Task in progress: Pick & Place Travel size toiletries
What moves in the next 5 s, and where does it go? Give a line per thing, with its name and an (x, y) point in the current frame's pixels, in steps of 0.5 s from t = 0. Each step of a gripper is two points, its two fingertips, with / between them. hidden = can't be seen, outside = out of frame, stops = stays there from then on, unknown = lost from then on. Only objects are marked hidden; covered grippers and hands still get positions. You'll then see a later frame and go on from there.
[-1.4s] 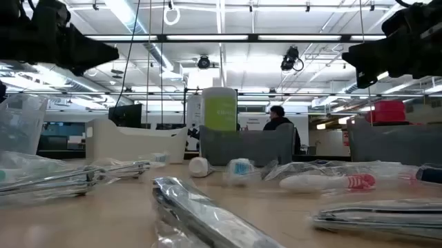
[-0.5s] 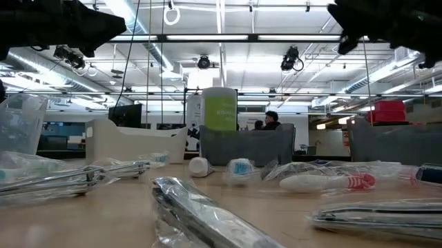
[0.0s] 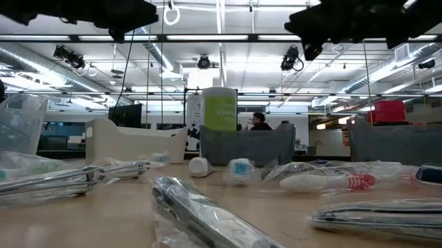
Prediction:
plastic-wrapped metal nail clipper: (122, 170) (122, 170) (122, 170) (122, 170) (122, 170) (122, 170) (121, 170) (127, 151) (144, 102) (62, 26) hidden
robot's left gripper: (161, 19)/(159, 12) (191, 35)/(192, 27) (194, 53)/(195, 46) (192, 44)/(193, 30) (202, 29)/(205, 15) (160, 109)/(164, 99) (139, 167)/(146, 165) (133, 180)/(135, 182) (174, 100)/(176, 96) (88, 40)/(87, 36) outside
robot's right gripper: (289, 22)/(285, 28) (283, 33)/(278, 39) (283, 33)/(278, 39) (278, 38)/(274, 44) (267, 49)/(267, 53) (266, 53)/(267, 57) (267, 59)/(268, 62) (269, 64)/(270, 67) (269, 66)/(270, 69) (270, 67)/(271, 70) (272, 73)/(273, 76)

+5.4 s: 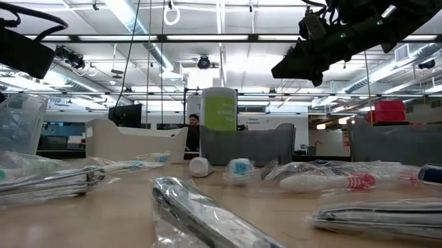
robot's left gripper: outside outside outside (68, 63)/(61, 45) (158, 45)/(161, 34) (181, 76)/(186, 69) (184, 128)/(187, 118) (197, 127)/(210, 120) (193, 166)/(210, 161) (199, 171)/(216, 167) (202, 155)/(217, 147)

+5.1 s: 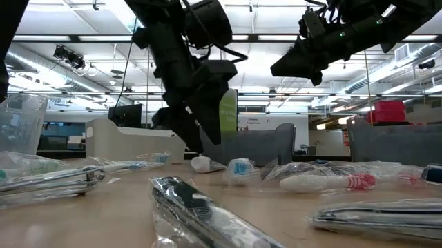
small white toothpaste tube: (207, 165) (206, 165) (196, 162) (155, 90) (129, 123) hidden hidden hidden hidden hidden hidden
dark disposable razor: (318, 168) (318, 168) (318, 168) (318, 168) (318, 168) (318, 168) (318, 168) (318, 168) (317, 168) (316, 169) (299, 144)
robot's left gripper: (201, 153)/(217, 145) (193, 174)/(210, 172) (190, 163)/(194, 162) (147, 95)/(151, 95) (125, 127)/(129, 128) (134, 128)/(140, 131) (162, 78)/(165, 75) (150, 54)/(150, 49) (161, 63)/(158, 57) stops
robot's right gripper: (271, 70)/(272, 74) (272, 72)/(273, 76) (272, 73)/(273, 76) (272, 73)/(273, 77) (273, 76)/(274, 79) (273, 76)/(274, 79) (275, 72)/(275, 78) (275, 35)/(269, 45) (262, 27)/(255, 43) (318, 153)/(303, 154) (316, 181)/(308, 179)

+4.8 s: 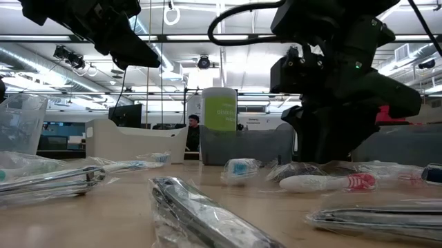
dark disposable razor: (315, 169) (276, 106) (245, 56) hidden hidden hidden hidden hidden hidden hidden hidden
robot's right gripper: (320, 181)/(305, 177) (310, 165)/(308, 165) (239, 58)/(241, 57) (236, 126)/(237, 126) (237, 134)/(240, 133) (224, 72)/(223, 79) (277, 36)/(266, 55) (335, 33)/(317, 58) outside outside outside

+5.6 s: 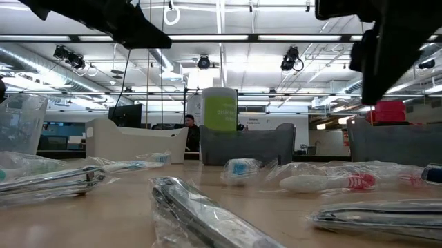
wrapped red and white toothbrush: (351, 180) (351, 180) (351, 180) (350, 178) (341, 121) (392, 77) hidden hidden hidden hidden hidden
robot's left gripper: (172, 44)/(172, 41) (174, 35)/(173, 29) (174, 37)/(174, 32) (174, 37)/(174, 32) (174, 37)/(174, 32) (174, 38)/(173, 33) (174, 38)/(173, 33) (174, 38)/(173, 33) (173, 40)/(174, 31) outside (194, 33)/(194, 14)
robot's right gripper: (384, 77)/(369, 102) (300, 80)/(298, 92) (337, 152)/(316, 157) (346, 191)/(331, 188) (313, 119)/(313, 119) (368, 68)/(368, 68) (413, 128)/(411, 128) (402, 114)/(395, 115) (309, 23)/(304, 28) (279, 28)/(276, 30) (258, 25)/(256, 27)

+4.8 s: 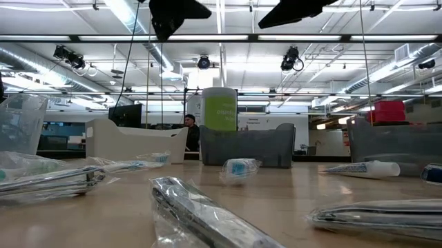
plastic-wrapped metal nail clipper: (47, 185) (47, 185) (47, 185) (49, 185) (49, 185) (45, 185) (57, 180) (64, 120) (61, 23) (12, 30) hidden
robot's left gripper: (209, 16)/outside (146, 61)/(150, 36) (72, 155)/(76, 142) (80, 178)/(84, 171) (90, 177)/(86, 172) (83, 193)/(64, 190) (101, 188)/(96, 189) (150, 119)/(152, 117) (99, 16)/(100, 13) outside outside
robot's right gripper: (263, 25)/(261, 27) (254, 22)/(253, 24) (259, 12)/(256, 17) stops

